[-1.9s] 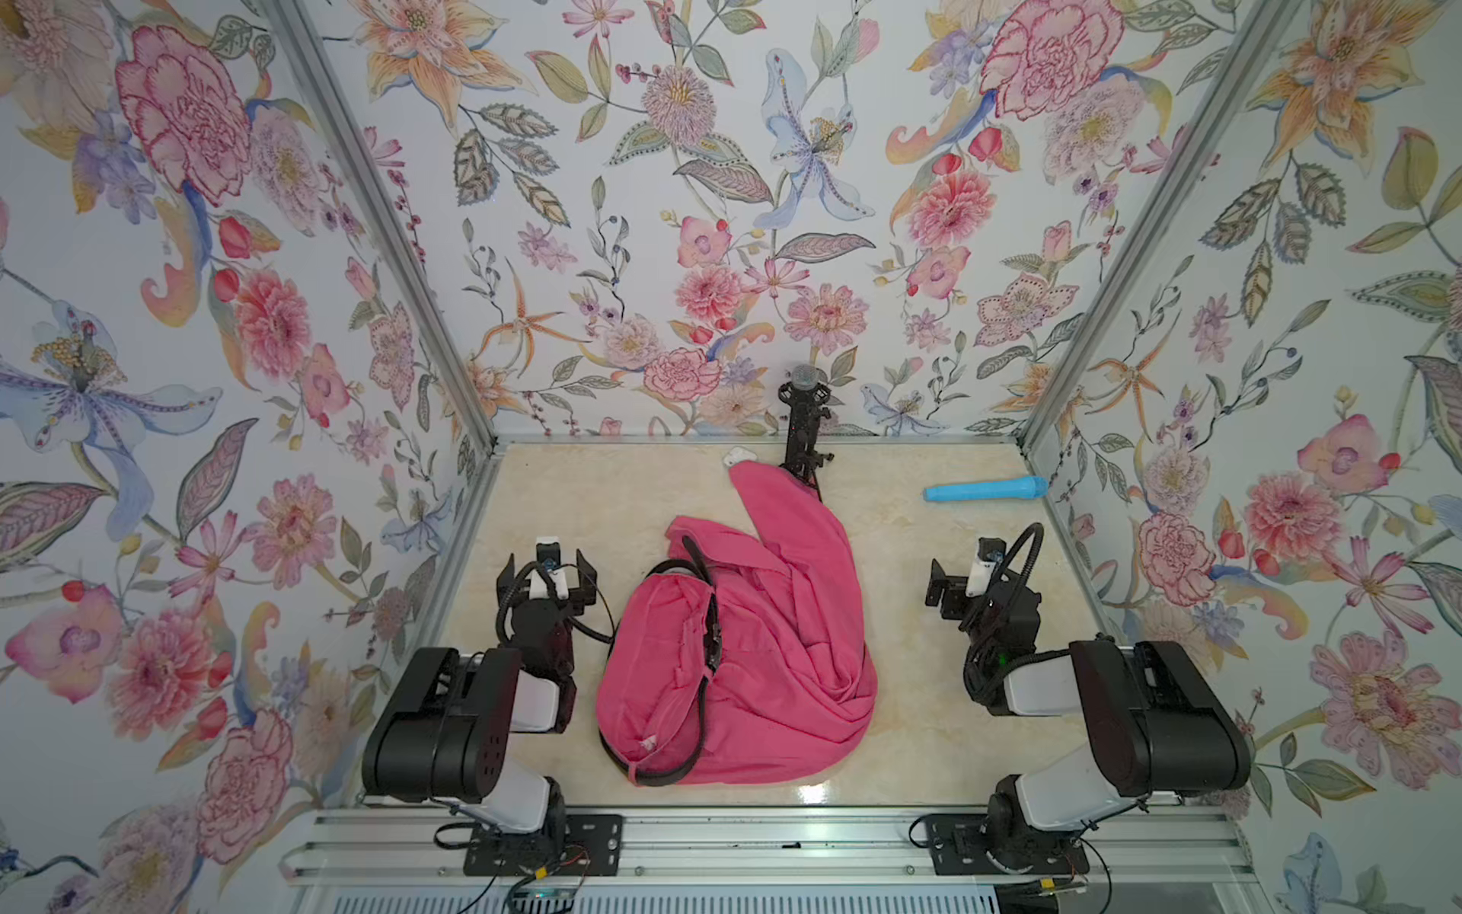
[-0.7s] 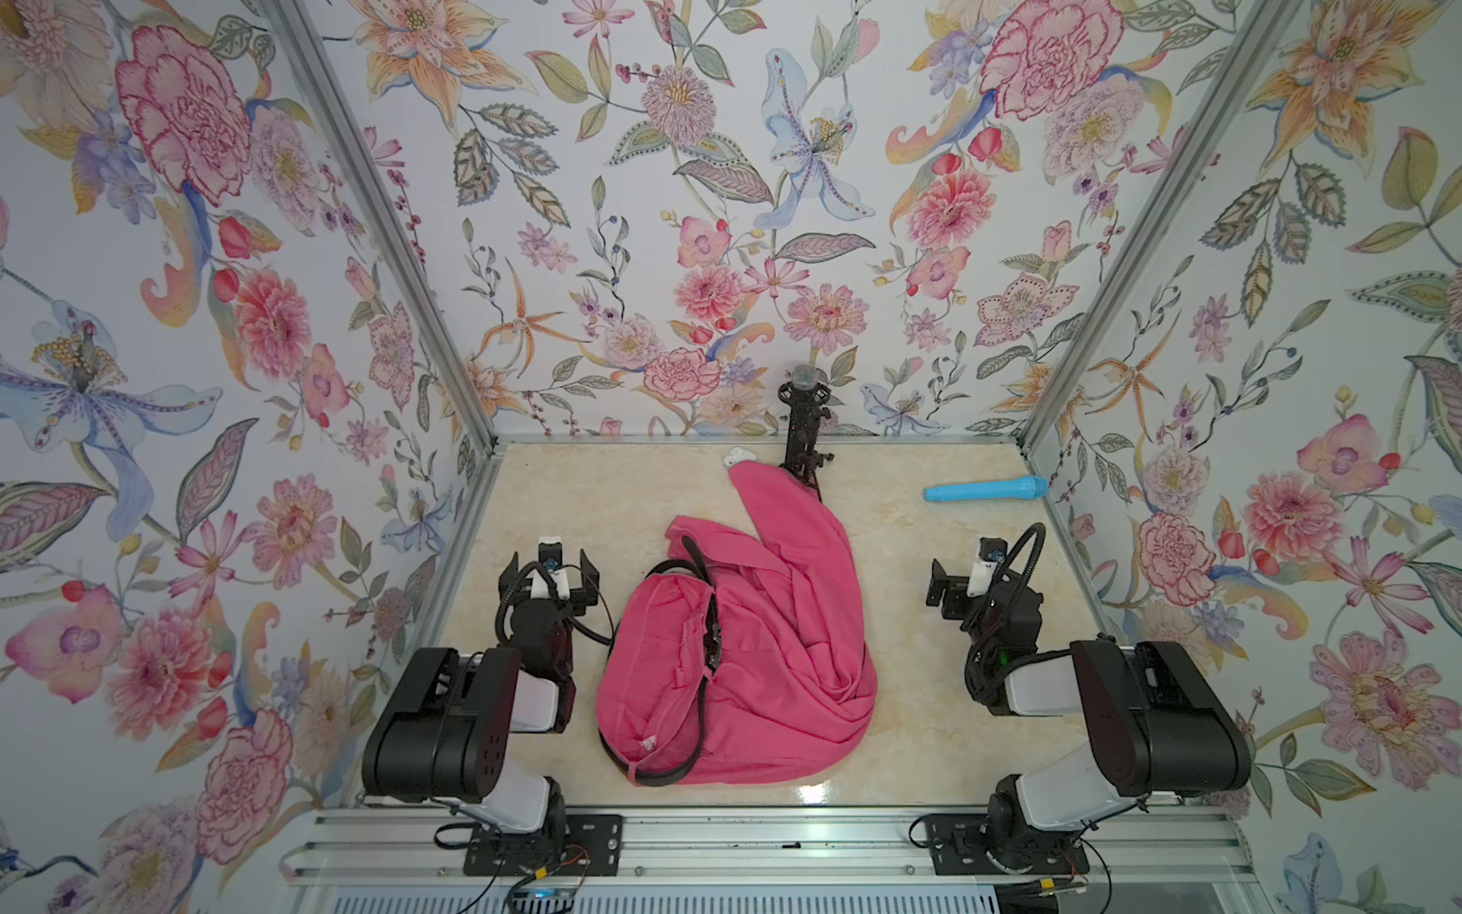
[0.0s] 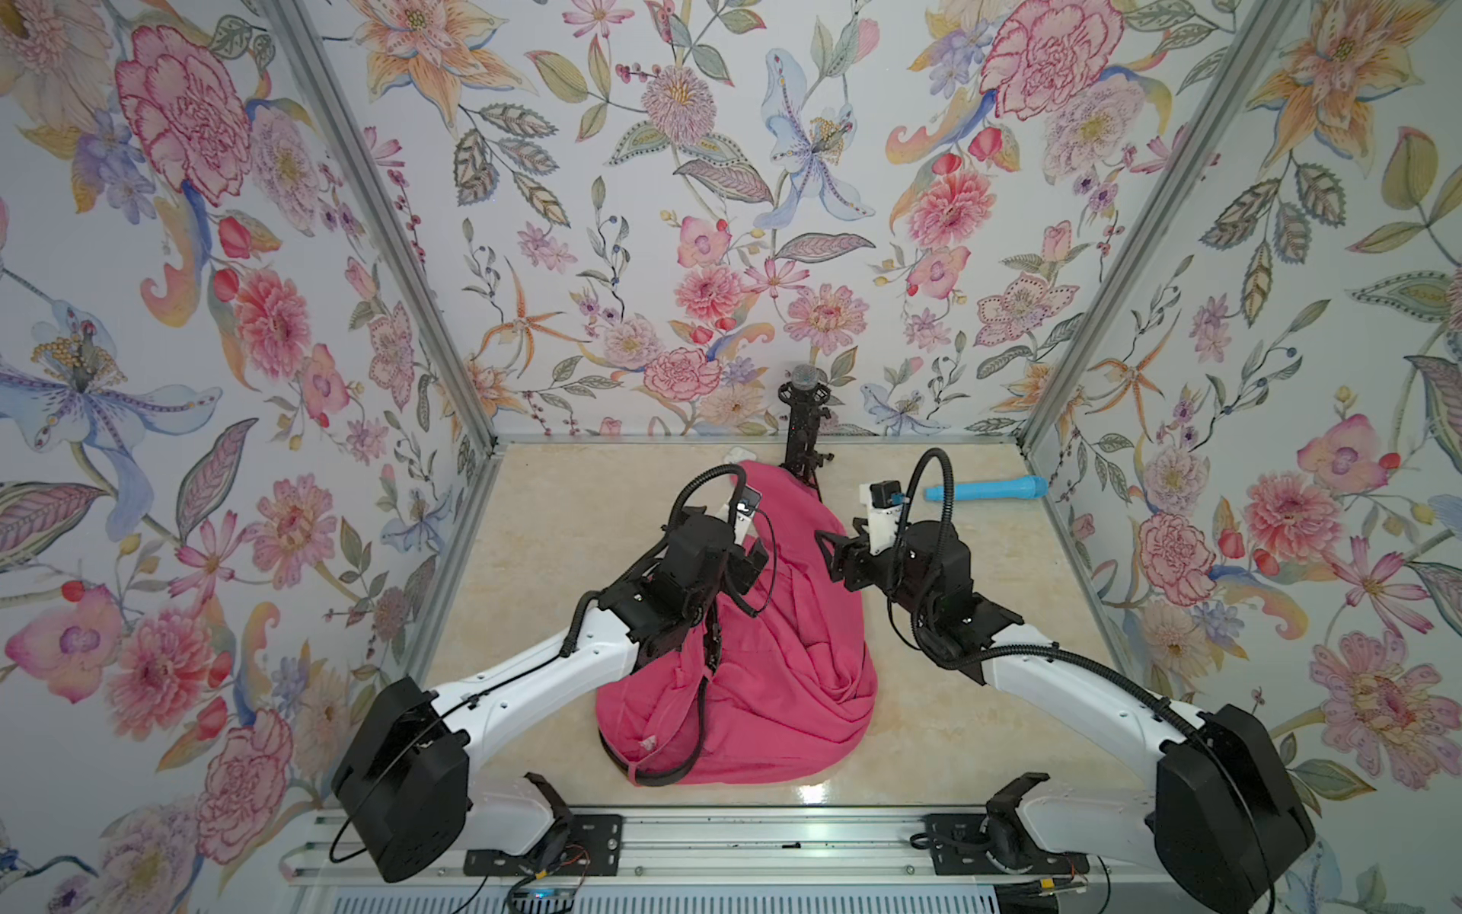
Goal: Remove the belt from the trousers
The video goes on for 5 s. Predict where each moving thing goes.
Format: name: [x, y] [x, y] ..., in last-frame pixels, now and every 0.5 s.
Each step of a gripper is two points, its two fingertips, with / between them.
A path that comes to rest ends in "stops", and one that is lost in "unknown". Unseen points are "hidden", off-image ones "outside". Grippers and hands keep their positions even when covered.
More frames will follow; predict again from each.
pink trousers: [745, 647] [745, 647] [754, 647] [788, 628] [783, 628] [782, 628] [781, 628] [783, 620] [790, 613] stops
black belt: [665, 663] [665, 663] [672, 665] [733, 606] [724, 606] [724, 606] [722, 606] [730, 562] [754, 524] stops
robot's left gripper: [704, 511]/[754, 541] [692, 664]/[731, 685] [716, 659]/[719, 661] [785, 596]/[788, 600] [767, 605]/[769, 609] [766, 607]/[769, 610] [768, 609]/[770, 612] [714, 493]/[745, 525] [726, 510]/[757, 530] [758, 518]/[793, 537] [772, 525]/[789, 532]
robot's right gripper: [818, 530]/[853, 519] [780, 645]/[804, 632] [802, 657]/[826, 645] [843, 599]/[887, 578] [818, 601]/[842, 562] [799, 586]/[802, 553] [780, 586]/[780, 562] [787, 561]/[798, 541] [805, 527]/[822, 509] [791, 535]/[808, 518] [791, 538]/[807, 521]

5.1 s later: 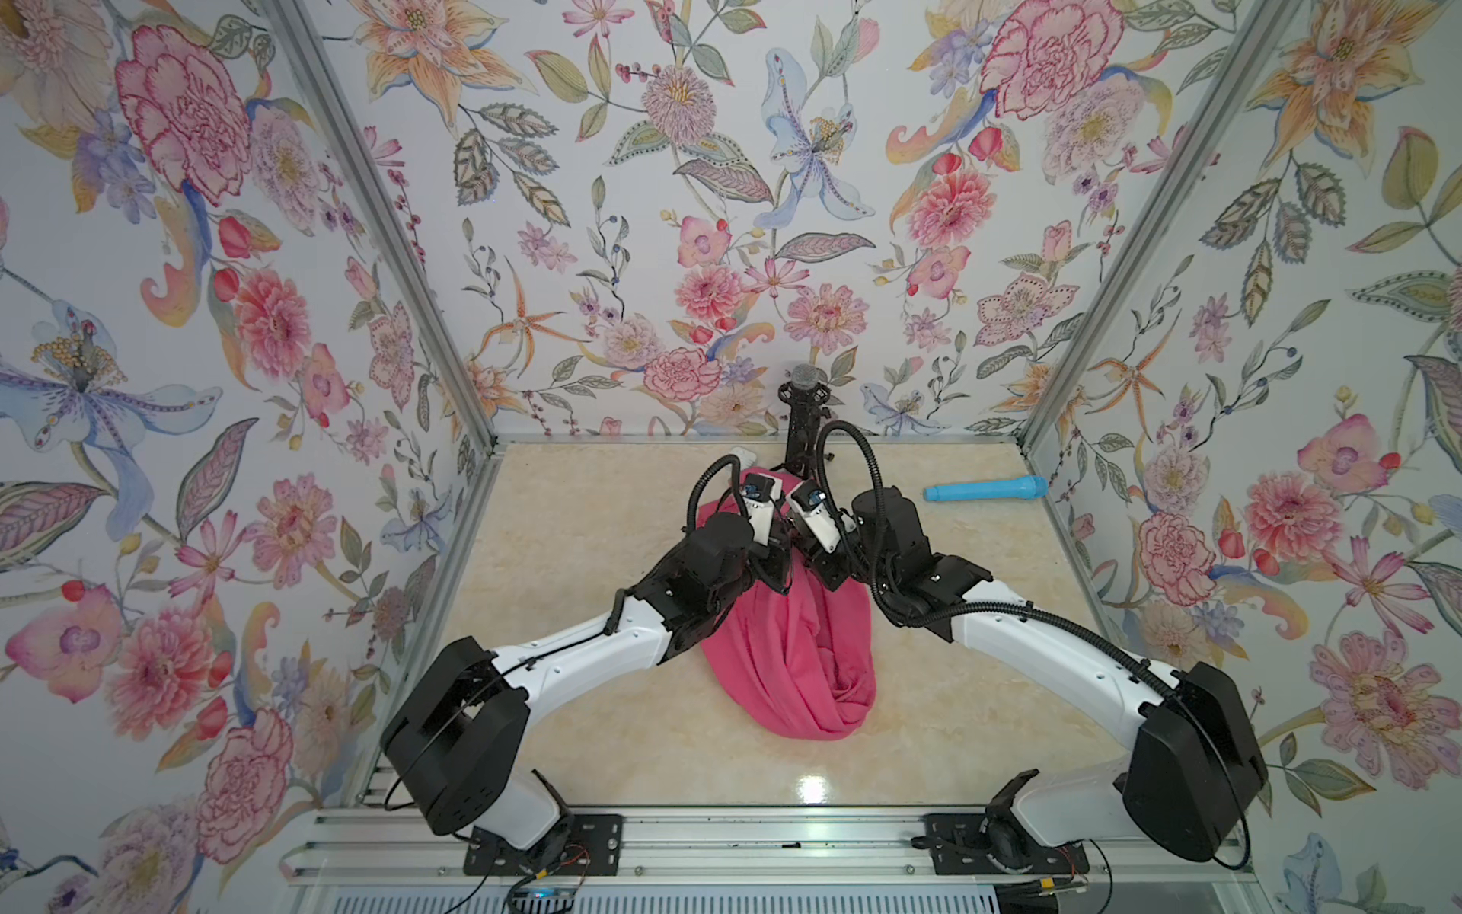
pink trousers: [790, 610] [763, 599] [774, 596] [776, 599] [768, 607] [759, 617] [761, 621] [765, 630] stops
black belt: [765, 521] [758, 503] [764, 488] [763, 481] [758, 503] [752, 524] stops
robot's left gripper: [784, 522]/[786, 523] [727, 505]/[730, 505] [732, 523]/[734, 523] [720, 522]/[730, 526] [708, 486]/[746, 518] [743, 475]/[765, 511] [779, 485]/[781, 488] [771, 475]/[774, 477] [772, 477]/[775, 479] [751, 471]/[774, 484] [753, 471]/[774, 486]
robot's right gripper: [792, 537]/[808, 520] [810, 533]/[828, 518] [834, 490]/[856, 477] [815, 478]/[836, 463] [796, 511]/[811, 495] [792, 543]/[803, 526] [805, 537]/[819, 516] [797, 536]/[832, 499] [787, 490]/[813, 471] [786, 497]/[807, 484] [796, 500]/[815, 486]

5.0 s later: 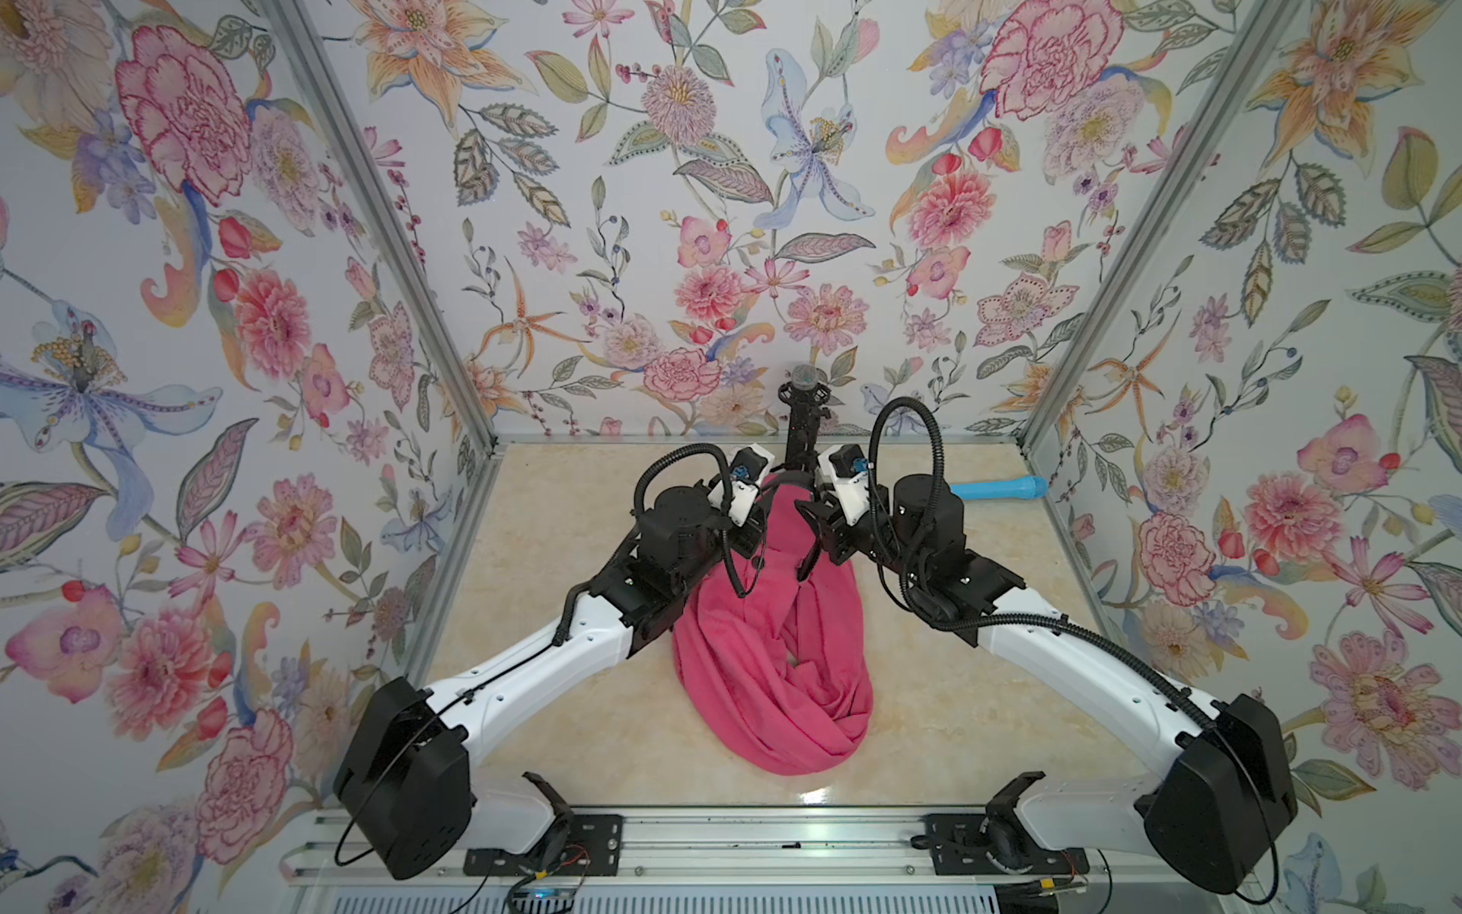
black belt: [752, 528] [749, 538] [744, 544] [742, 548] [742, 549] [737, 553] [734, 557] [732, 561] stops
robot's right gripper: [796, 500]/[815, 486] [794, 512]/[810, 497] [793, 502]/[821, 479] [790, 486]/[826, 465] [786, 484]/[808, 470] [787, 484]/[795, 479] [785, 487]/[796, 480] [785, 495]/[796, 488] [788, 495]/[792, 492] stops

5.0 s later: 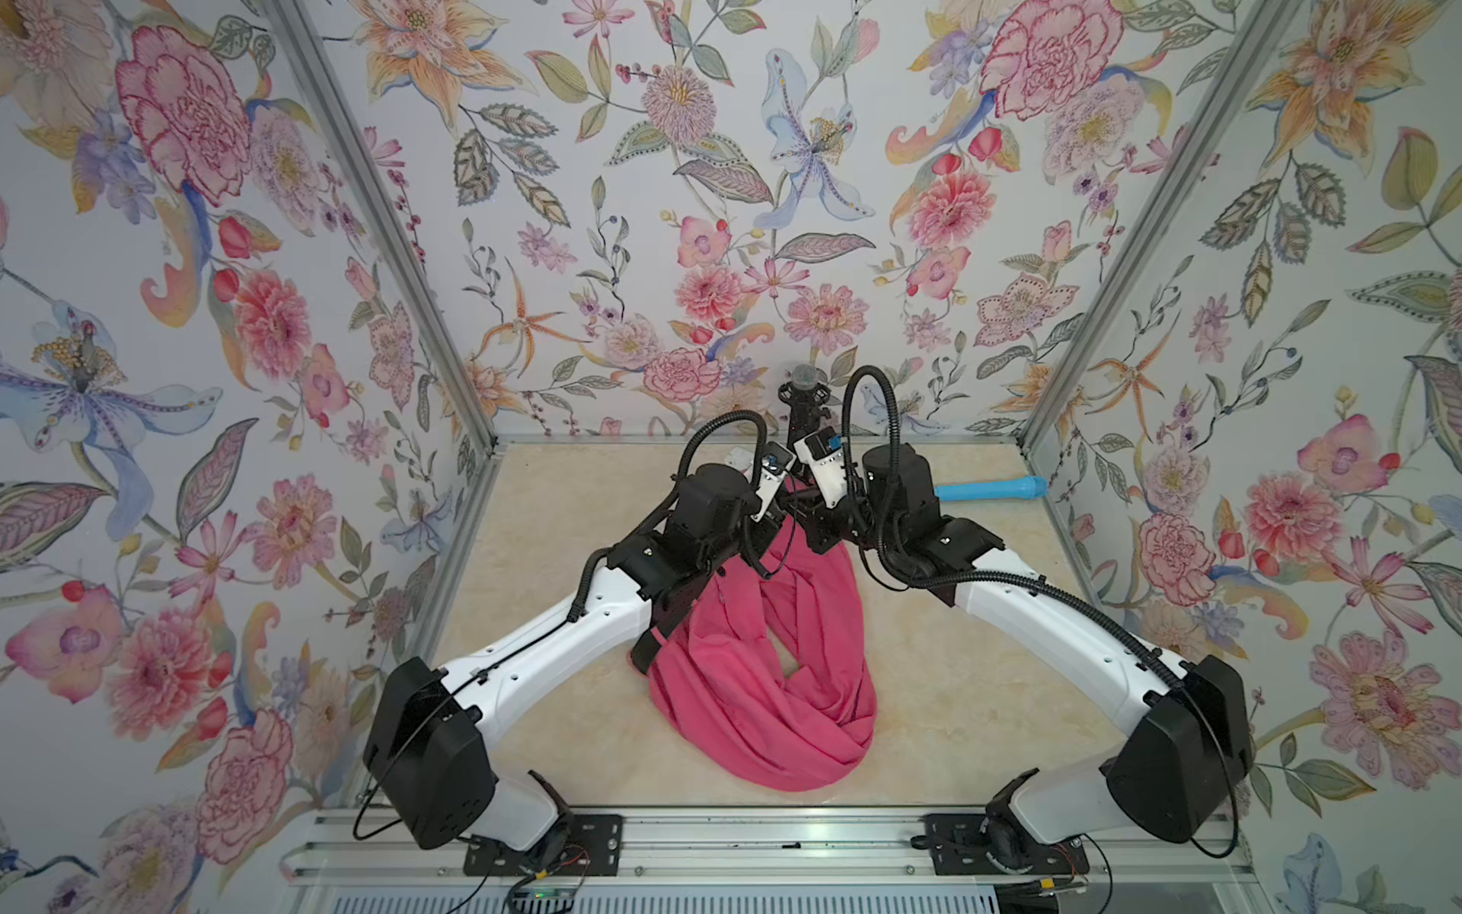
robot's left gripper: [772, 492]/[774, 494] [770, 490]/[773, 492] [775, 490]/[778, 493] [769, 494]/[777, 500] [761, 469]/[786, 492] [760, 477]/[791, 514] [801, 490]/[803, 492] [788, 488]/[790, 490] stops
robot's right gripper: [782, 499]/[786, 496] [776, 495]/[782, 491] [777, 502]/[783, 498] [783, 505]/[789, 501] [809, 517]/[816, 516] [812, 521]/[820, 519] [811, 520]/[819, 518] [823, 505]/[856, 498] [798, 512]/[818, 508] stops

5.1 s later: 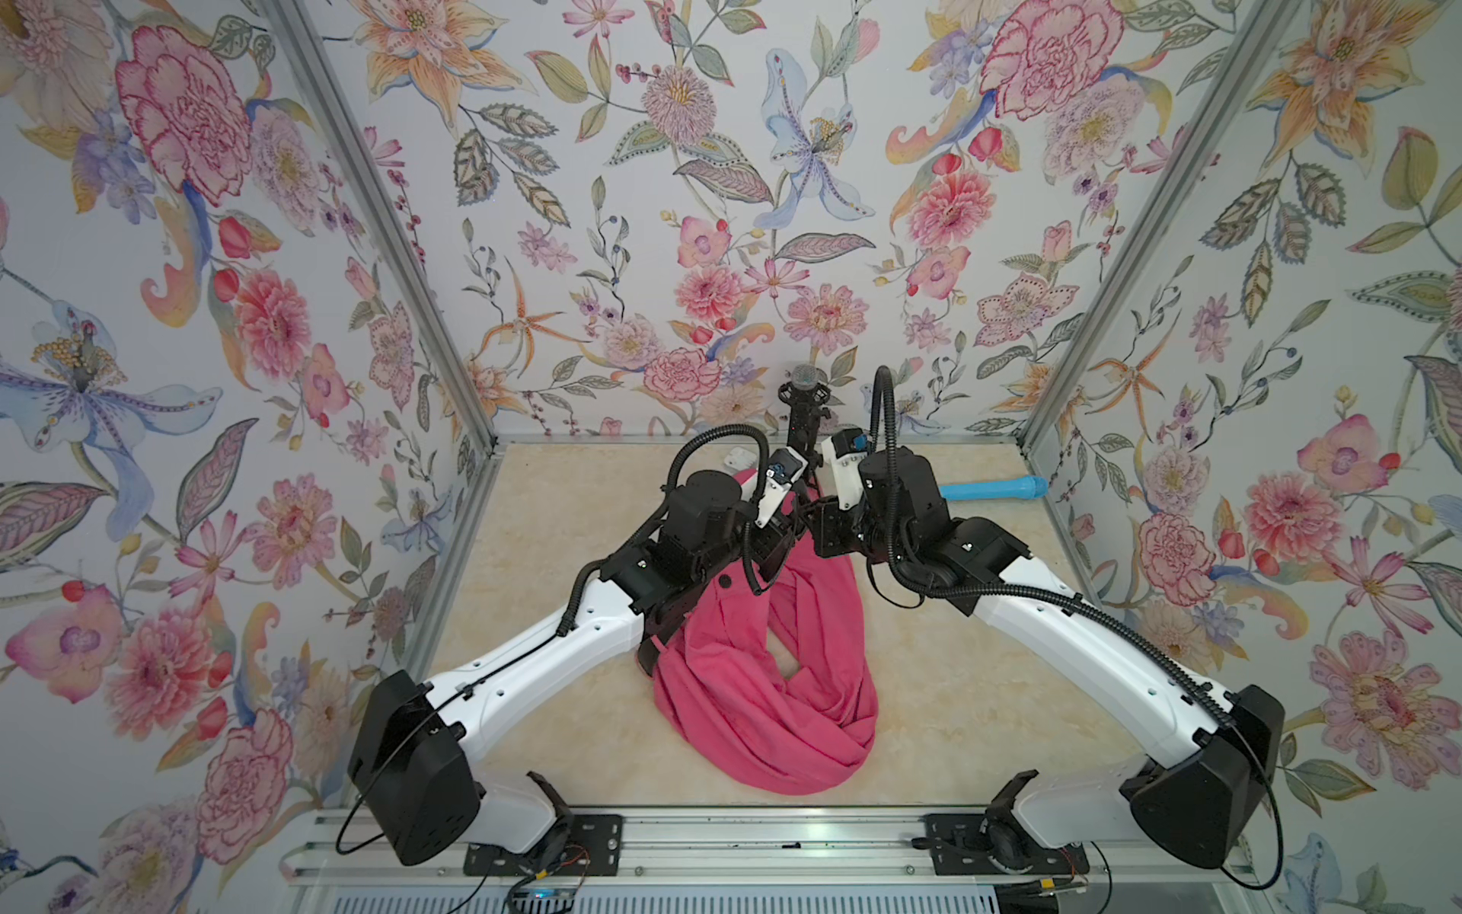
robot's right gripper: [799, 509]/[806, 508] [795, 512]/[806, 510] [796, 512]/[806, 510] [799, 512]/[804, 511] [793, 515]/[798, 515] [791, 514]/[796, 514] [784, 513]/[789, 512] [773, 513]/[779, 512] stops

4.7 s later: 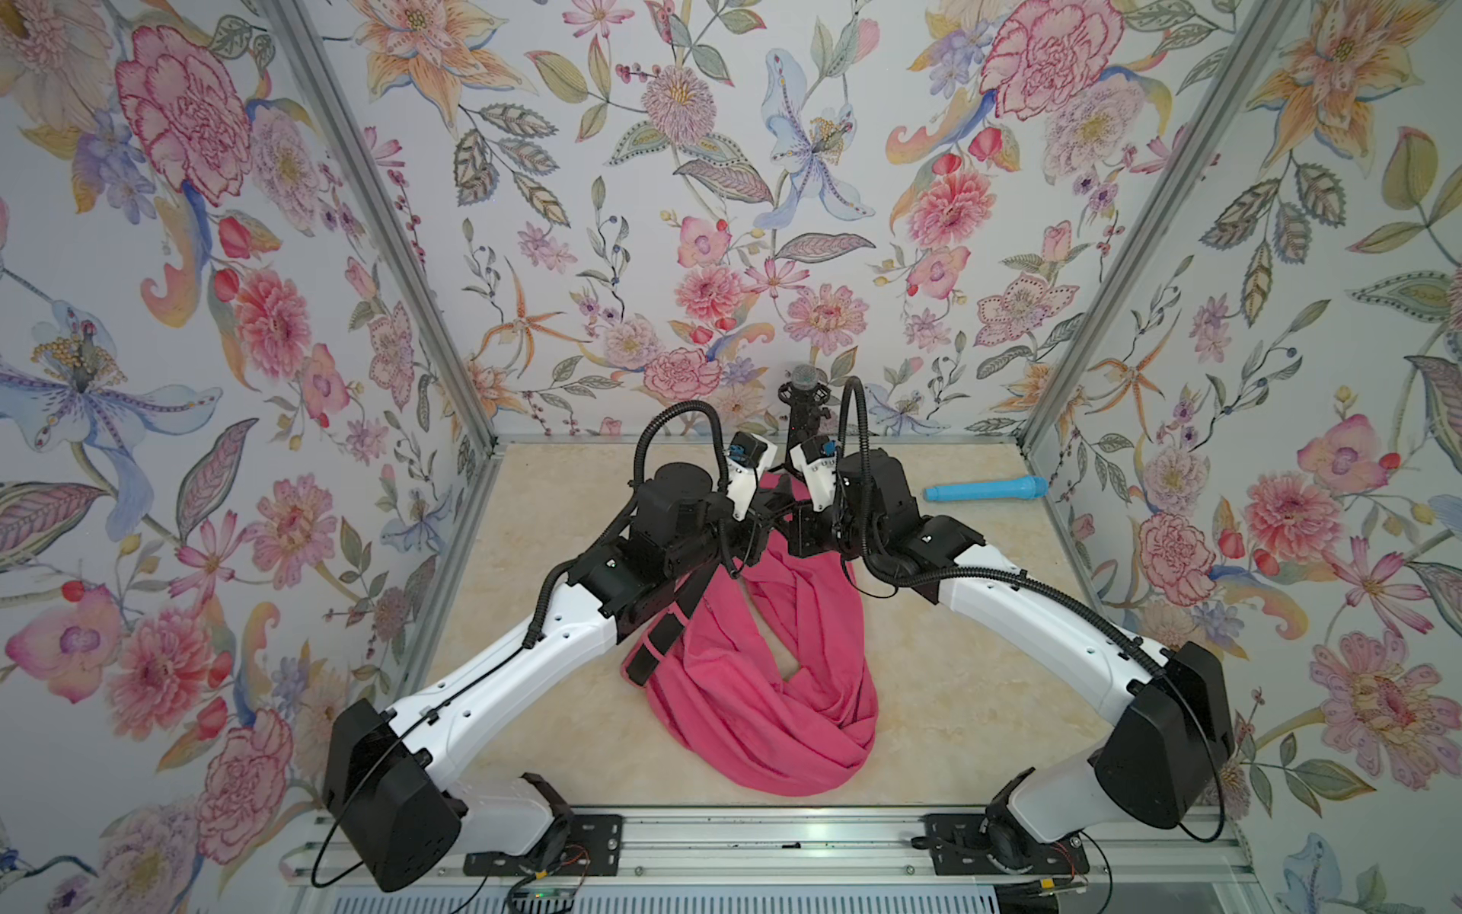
pink trousers: [761, 649] [761, 649] [761, 649] [761, 649] [774, 646] [774, 643] [778, 638] [791, 625] [792, 632] [787, 637] [782, 641]
black belt: [706, 585] [704, 583] [702, 583] [701, 583] [724, 541] [723, 529] [726, 516] [743, 502] [738, 522] [736, 538] [734, 555]
robot's left gripper: [781, 494]/[784, 496] [779, 490]/[782, 492] [776, 491]/[779, 493] [775, 490]/[777, 492] [763, 447]/[766, 449] [757, 444]/[760, 446] [738, 448]/[741, 450] [703, 487]/[729, 508] [735, 461]/[767, 495] [769, 478]/[771, 480] [777, 467]/[780, 470]
robot's right gripper: [771, 516]/[774, 515] [767, 514]/[771, 513] [764, 516]/[767, 516] [764, 516]/[769, 515] [797, 536]/[826, 527] [772, 532]/[806, 516] [773, 504]/[783, 500] [801, 485]/[812, 481] [795, 507]/[805, 504] [787, 522]/[796, 519] [793, 516]/[824, 508]

